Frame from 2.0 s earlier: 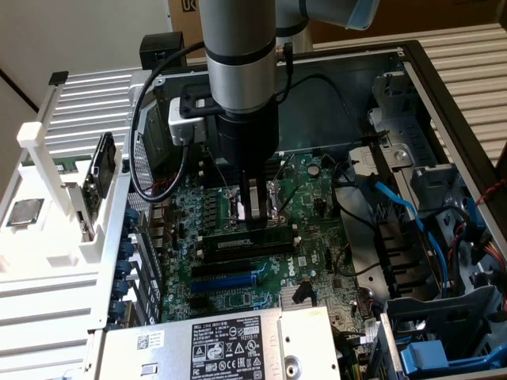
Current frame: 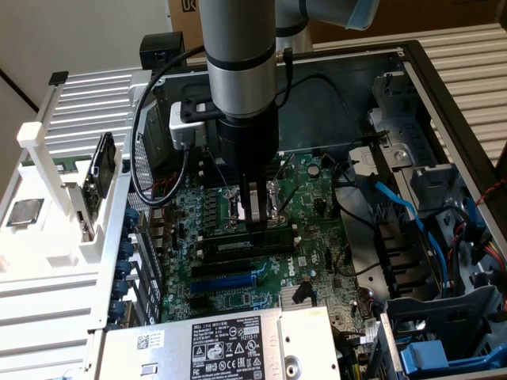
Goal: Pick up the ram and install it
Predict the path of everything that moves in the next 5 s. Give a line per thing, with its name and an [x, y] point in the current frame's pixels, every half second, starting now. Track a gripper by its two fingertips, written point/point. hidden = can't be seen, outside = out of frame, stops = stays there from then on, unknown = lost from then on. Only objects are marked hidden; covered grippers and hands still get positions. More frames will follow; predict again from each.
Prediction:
black robot gripper: [257, 245]/[257, 241] [257, 245]/[257, 241] [257, 245]/[257, 241] [257, 248]/[257, 239] [257, 249]/[257, 238] [257, 248]/[257, 238] [257, 243]/[256, 237] [255, 239]/[255, 235] [253, 236]/[253, 233] stops

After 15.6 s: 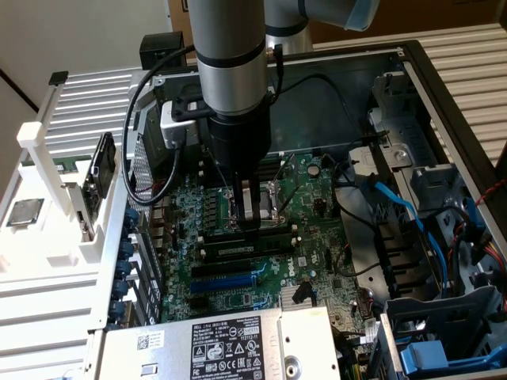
black robot gripper: [252, 241]/[251, 237] [252, 239]/[251, 236] [251, 238]/[250, 235] [251, 233]/[250, 230] [250, 228]/[250, 225] stops

